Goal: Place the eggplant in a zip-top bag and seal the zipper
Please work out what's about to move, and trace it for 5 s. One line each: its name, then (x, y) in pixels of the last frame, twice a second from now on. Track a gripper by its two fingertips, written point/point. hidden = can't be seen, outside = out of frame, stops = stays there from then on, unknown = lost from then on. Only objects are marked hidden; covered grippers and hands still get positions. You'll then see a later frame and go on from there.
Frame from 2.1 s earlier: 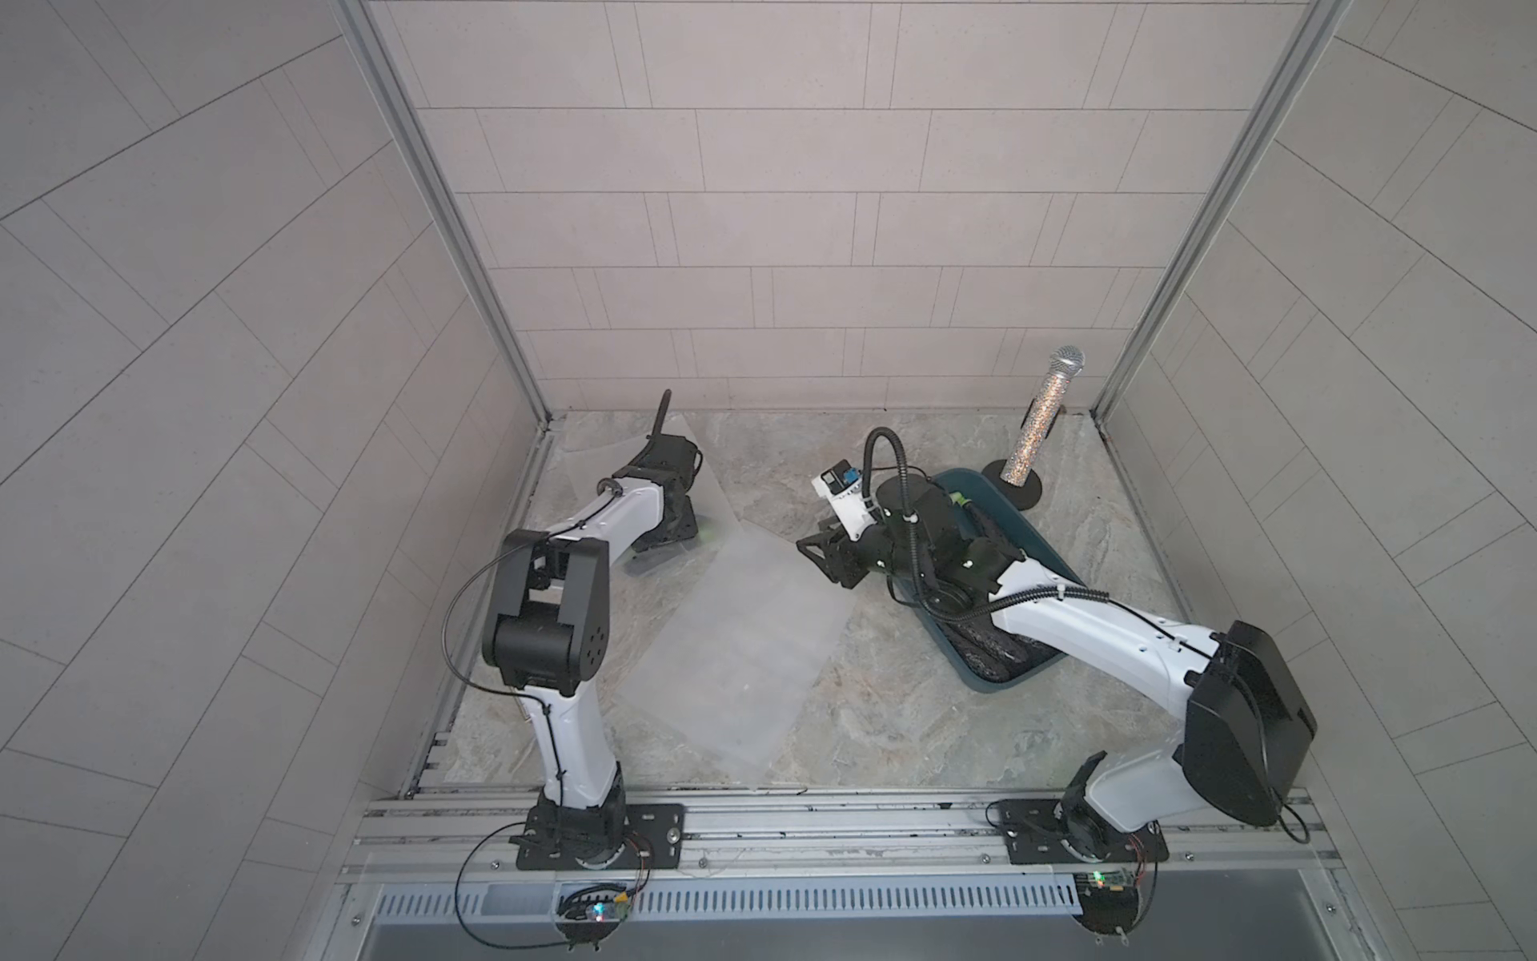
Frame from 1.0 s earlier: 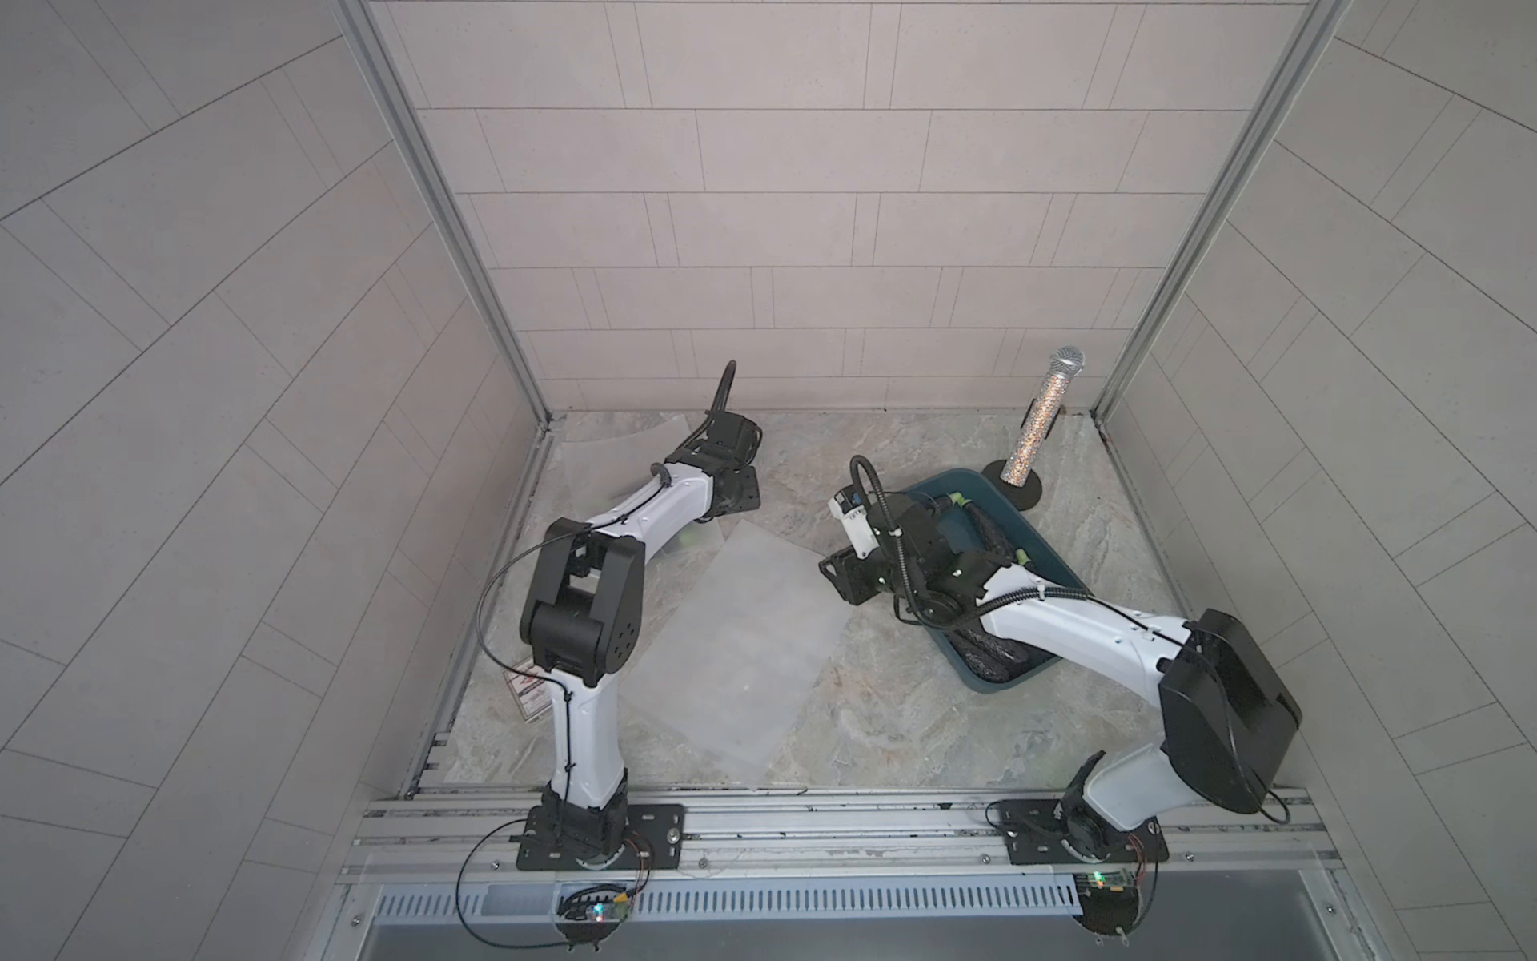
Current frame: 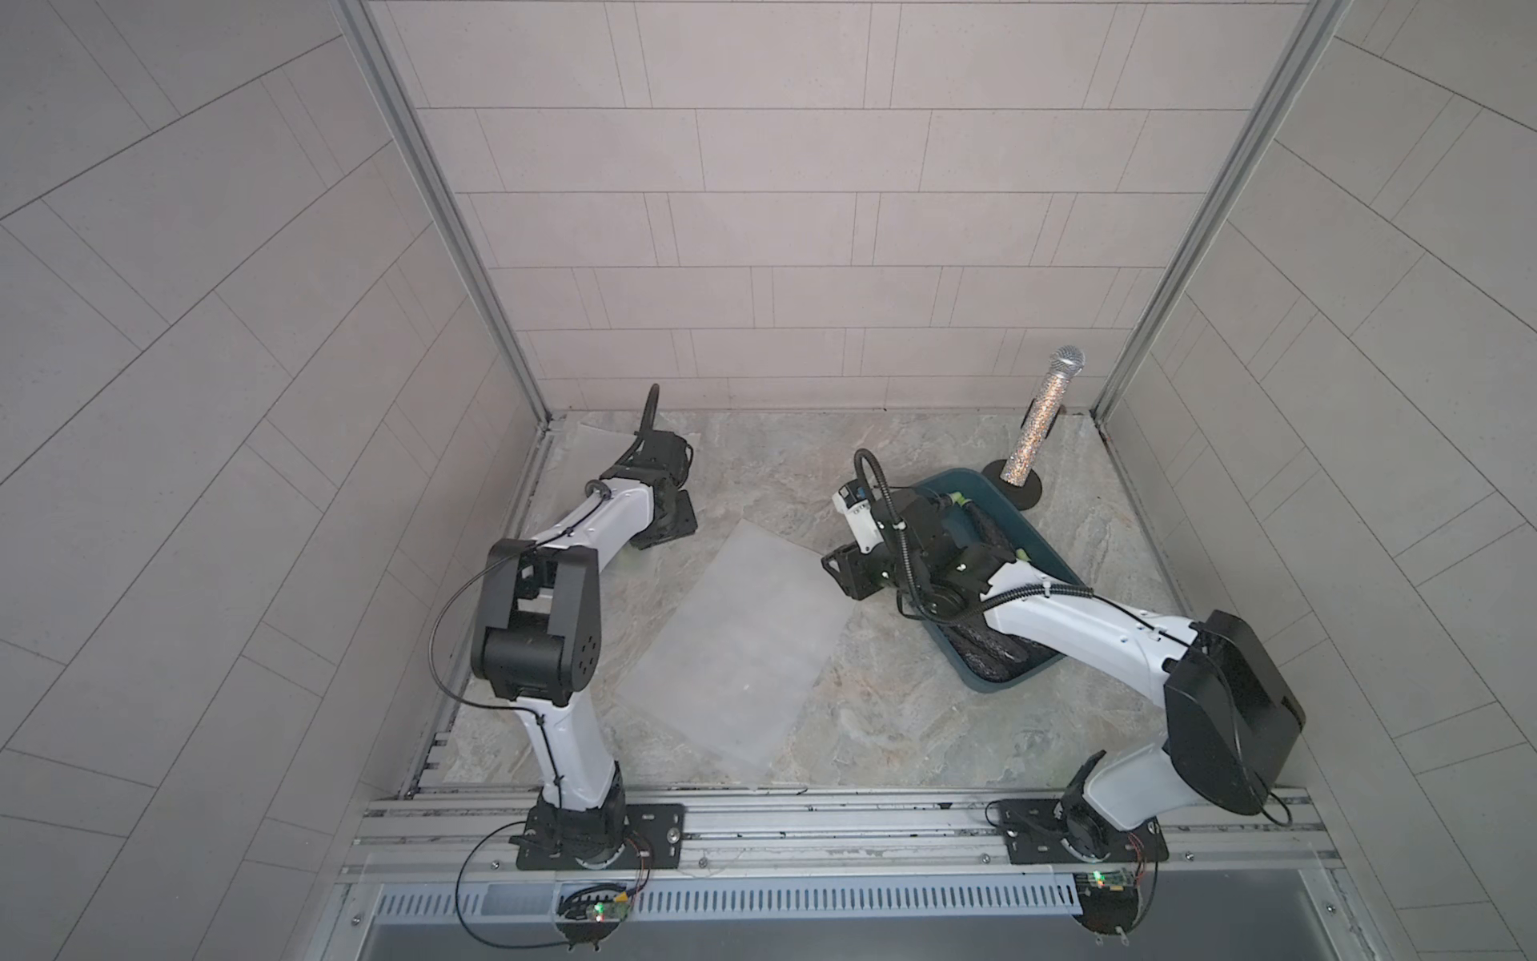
left gripper: (660, 543)/(689, 536) (691, 569)/(712, 560) (704, 580)/(721, 570) (706, 581)/(722, 571) (706, 581)/(723, 572) (705, 581)/(721, 572) (702, 581)/(719, 572) (701, 581)/(718, 572) (720, 572)/(733, 562) (750, 566)/(760, 556) (759, 569)/(768, 559)
right gripper: (821, 567)/(829, 557) (844, 603)/(841, 580) (850, 615)/(843, 586) (845, 610)/(840, 581) (836, 598)/(827, 569) (824, 584)/(810, 558) (817, 579)/(803, 555) (818, 579)/(804, 555) (819, 583)/(803, 557) (802, 580)/(793, 565) (793, 582)/(786, 570)

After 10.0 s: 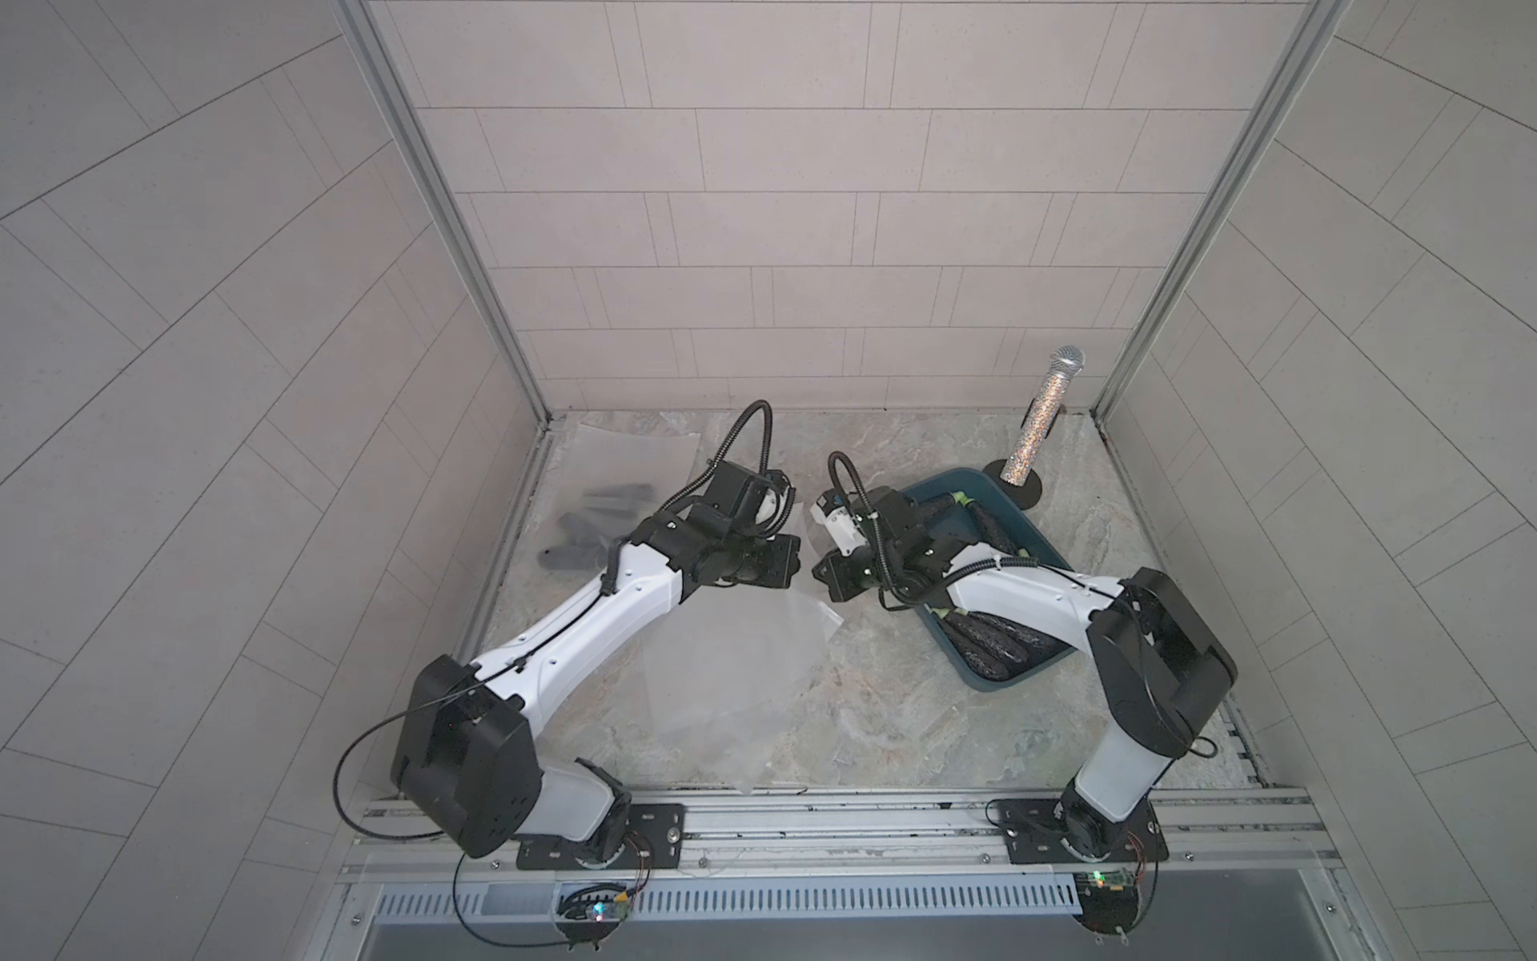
clear zip-top bag: (733, 632) (724, 639) (715, 647) (713, 649) (709, 649) (707, 649) (706, 649) (707, 647) (709, 642) (716, 636) (728, 629)
purple eggplant: (920, 514) hidden hidden (920, 514) (920, 514) (921, 513) (923, 511) (919, 500) (885, 503) (840, 533) (827, 549)
right gripper: (812, 574)/(816, 567) (823, 577)/(828, 570) (833, 581)/(840, 574) (905, 549)/(908, 526) (924, 531)/(928, 506) (927, 526)/(927, 505) (930, 521)/(925, 504) (924, 510)/(919, 494) (886, 515)/(885, 498) (837, 544)/(840, 528) (821, 561)/(826, 547)

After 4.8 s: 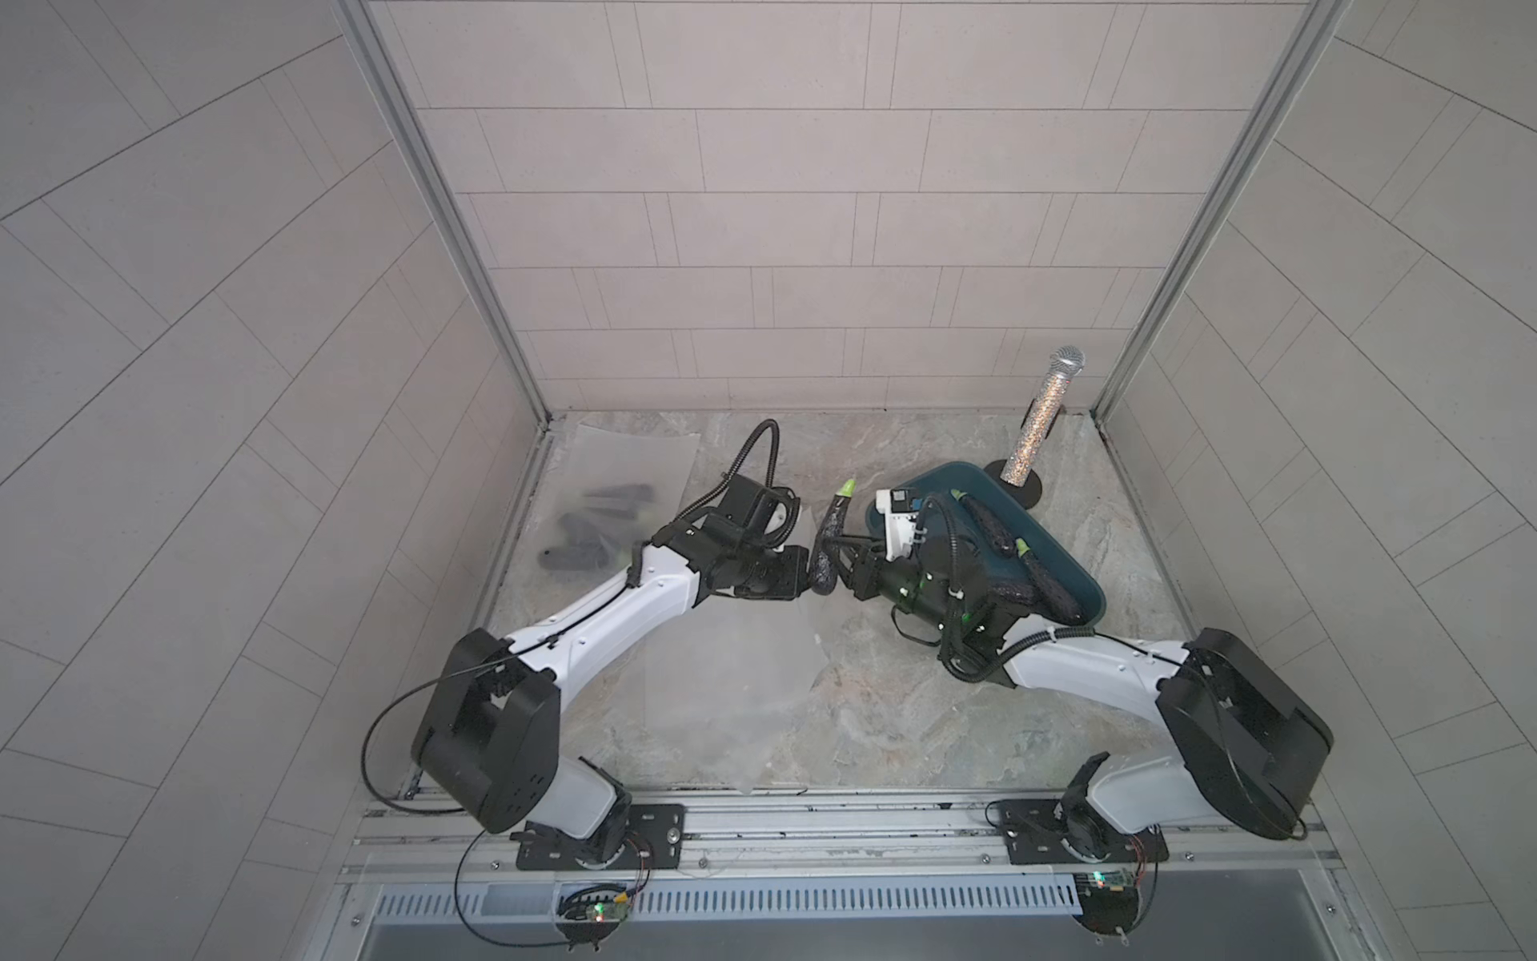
purple eggplant: (829, 541) (824, 562) (811, 572) (798, 583) (788, 591) stops
right gripper: (824, 553)/(829, 538) (816, 574)/(821, 560) (814, 572)/(820, 558) (811, 571)/(818, 556) (834, 566)/(839, 549) (941, 550)/(941, 525) (979, 546)/(988, 519) (975, 538)/(990, 519) (976, 538)/(992, 522) (976, 537)/(991, 526) (963, 540)/(977, 530)

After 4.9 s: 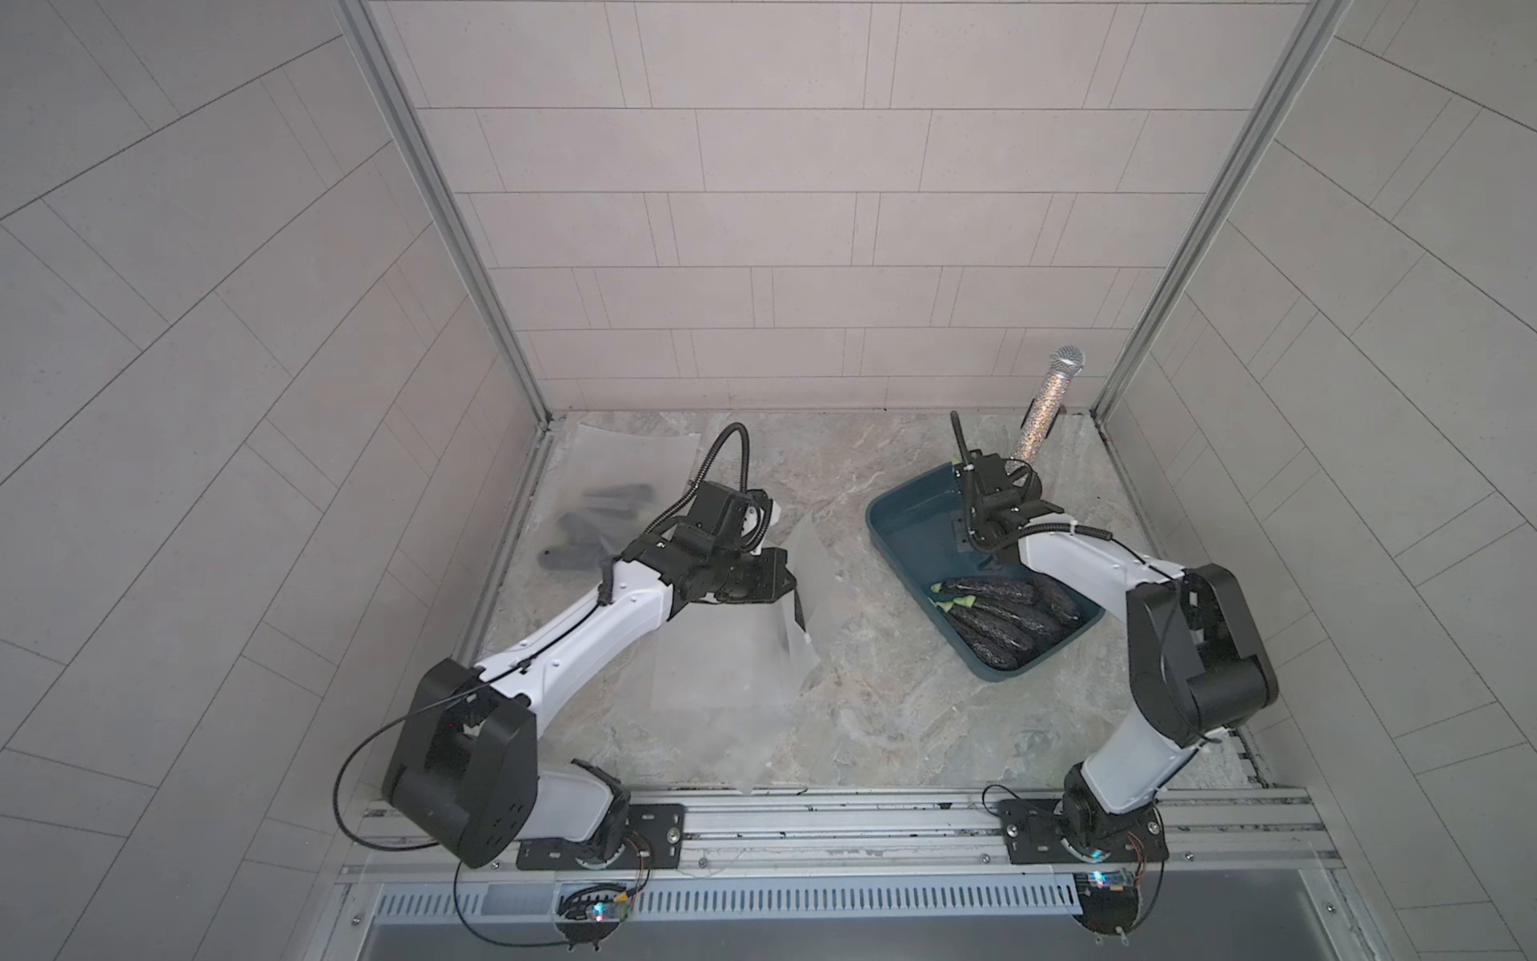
purple eggplant: (980, 517) (925, 540) (870, 563) (833, 596) (837, 593) (840, 591) (842, 587) (838, 579) (803, 613) (794, 618) (788, 620)
left gripper: (792, 584)/(797, 579) (790, 580)/(795, 575) (788, 575)/(793, 571) (792, 577)/(797, 572) (807, 584)/(812, 580) (822, 592)/(826, 587) (831, 596)/(836, 591) (819, 584)/(824, 579) (818, 582)/(823, 577) (813, 584)/(818, 580) (807, 589)/(812, 584)
right gripper: (973, 533)/(987, 524) (923, 565)/(935, 553) (873, 597)/(883, 583) (838, 622)/(850, 605) (837, 615)/(847, 598) (836, 609)/(843, 590) (834, 601)/(840, 583) (829, 593)/(836, 577) (831, 592)/(841, 561) (896, 556)/(909, 538) (1006, 565)/(1023, 553)

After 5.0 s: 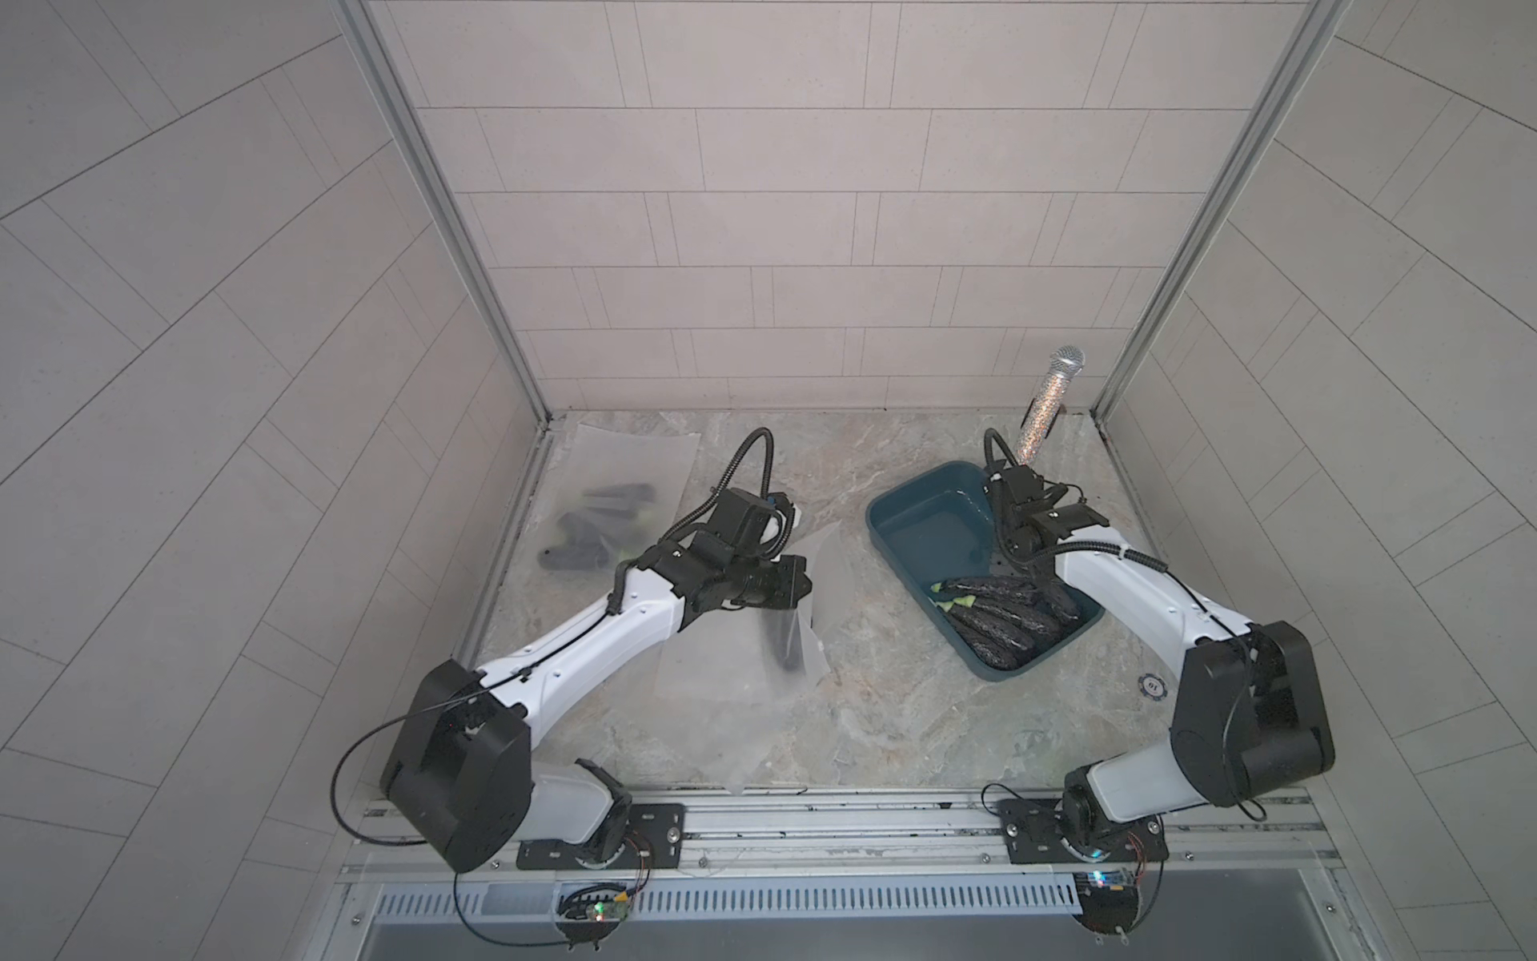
purple eggplant: (1049, 584) (1044, 586) (1039, 589) (1033, 586) (1031, 580) (1004, 561) (922, 545) (841, 529) (816, 550) (821, 577) (812, 581)
purple eggplant: (999, 596) (993, 590) (987, 584) (980, 569) (980, 569) (980, 569) hidden hidden (980, 569) (980, 569) hidden
left gripper: (807, 589)/(812, 584) (808, 591)/(813, 586) (809, 594)/(813, 589) (809, 596)/(814, 591) (809, 596)/(814, 591) (804, 592)/(809, 588) (804, 587)/(809, 582) (804, 581)/(809, 577) (795, 565)/(800, 560) stops
right gripper: (1006, 565)/(1023, 553) (1011, 570)/(1030, 560) (1017, 575)/(1037, 568) (1021, 579)/(1042, 574) (1019, 571)/(1038, 566) (991, 551)/(1009, 544) (912, 541)/(925, 528) (833, 531)/(841, 512) (804, 555)/(814, 538) (807, 579)/(816, 565) (800, 572)/(809, 550)

